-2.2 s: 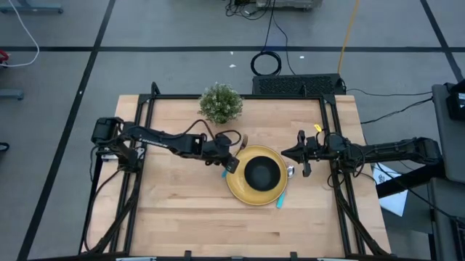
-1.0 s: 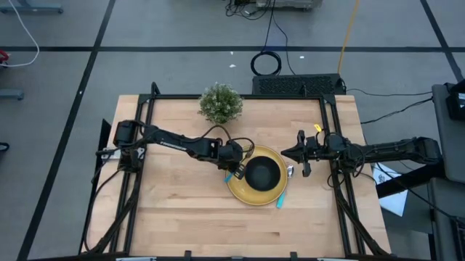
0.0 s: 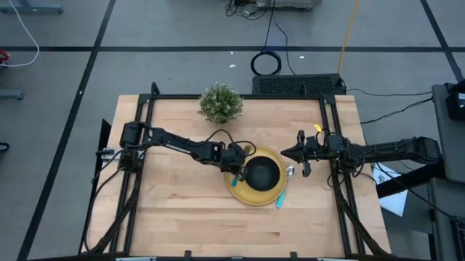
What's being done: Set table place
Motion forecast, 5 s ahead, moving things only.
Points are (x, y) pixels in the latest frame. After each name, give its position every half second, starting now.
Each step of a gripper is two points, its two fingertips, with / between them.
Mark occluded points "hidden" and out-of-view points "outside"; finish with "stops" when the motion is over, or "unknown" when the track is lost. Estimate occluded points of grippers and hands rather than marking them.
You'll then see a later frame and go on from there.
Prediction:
robot's left gripper: (238, 167)/(238, 168) (238, 169)/(239, 170) (235, 164)/(240, 170) (223, 145)/(223, 145) (206, 133)/(206, 133) (197, 142)/(197, 142) (194, 149)/(194, 149) stops
robot's right gripper: (282, 154)/(282, 154) (282, 154)/(282, 154) (281, 154)/(281, 154) (281, 154)/(281, 154) (282, 153)/(282, 153) (282, 153)/(282, 153) (282, 153)/(282, 153) (281, 154)/(281, 154) (280, 159)/(280, 159) (284, 166)/(284, 166) (289, 174)/(289, 174)

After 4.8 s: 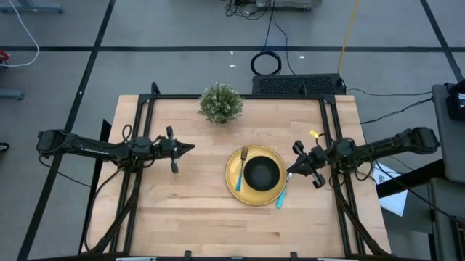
robot's right gripper: (288, 171)/(288, 171) (291, 174)/(291, 174) (297, 164)/(297, 164) (299, 156)/(299, 156) (306, 152)/(306, 152) (316, 144)/(316, 144) (304, 165)/(304, 165) (294, 184)/(294, 184) (292, 192)/(292, 192) (291, 180)/(291, 180) (293, 156)/(293, 156)

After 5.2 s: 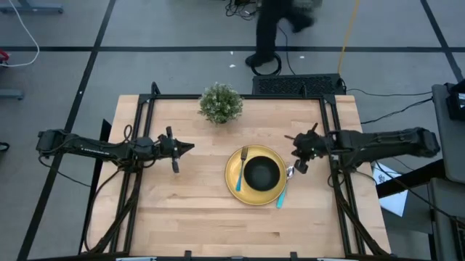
fork with blue handle: (241, 169) (241, 169) (241, 169) (241, 169) (241, 169) (241, 169) (241, 169) (241, 169) (239, 170) (235, 171) (232, 171)
yellow plate: (256, 175) (256, 175) (256, 175) (256, 175) (256, 175) (256, 175) (256, 175) (256, 175) (254, 175) (250, 175) (246, 175)
black bowl: (262, 173) (262, 173) (262, 173) (262, 173) (262, 173) (262, 173) (262, 173) (261, 174) (259, 175) (255, 174) (251, 174)
robot's right gripper: (292, 153)/(292, 153) (287, 150)/(287, 150) (282, 148)/(282, 148) (283, 152)/(284, 151) (282, 153)/(284, 153) (280, 157)/(284, 157) (280, 160)/(284, 159) (278, 164)/(281, 163) (276, 161)/(276, 161) (274, 159)/(275, 159) (266, 157)/(267, 157)

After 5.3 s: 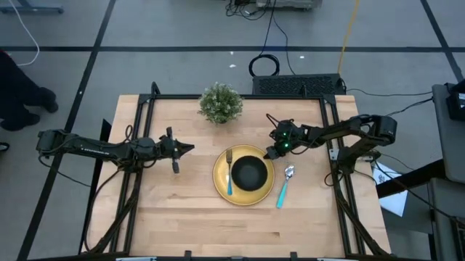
robot's right gripper: (263, 156)/(263, 156) (261, 155)/(261, 155) (262, 156)/(262, 156) (262, 155)/(262, 155) (263, 154)/(264, 153) (264, 155)/(265, 154) (264, 157)/(267, 154) (269, 147)/(272, 145) (276, 143)/(276, 143) (284, 141)/(284, 141) (290, 140)/(290, 140)

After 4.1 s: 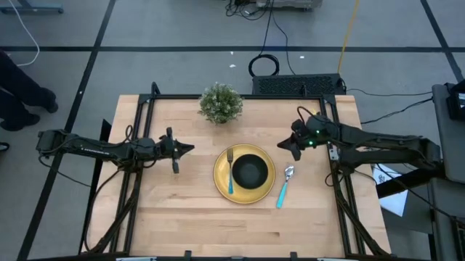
robot's left gripper: (194, 146)/(194, 147) (194, 147)/(194, 148) (194, 146)/(194, 147) (194, 147)/(194, 148) (192, 137)/(192, 138) (190, 133)/(191, 134) (189, 132)/(189, 133) (189, 132)/(189, 133) (191, 134)/(192, 135) stops
robot's right gripper: (277, 144)/(277, 144) (286, 139)/(286, 139) (289, 142)/(289, 142) (288, 143)/(288, 143) (288, 148)/(288, 148) (287, 149)/(287, 149) (288, 149)/(288, 149) (293, 153)/(293, 153) (295, 139)/(295, 139) (293, 154)/(293, 154) (290, 171)/(290, 171)

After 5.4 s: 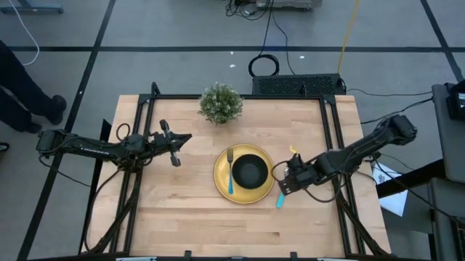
robot's right gripper: (291, 185)/(291, 185) (292, 191)/(292, 191) (283, 198)/(285, 198) (302, 209)/(302, 209) (285, 207)/(285, 207) (278, 192)/(278, 192) (287, 181)/(287, 181) (300, 178)/(300, 178) (293, 173)/(292, 172) (289, 186)/(283, 181) (288, 189)/(281, 185)

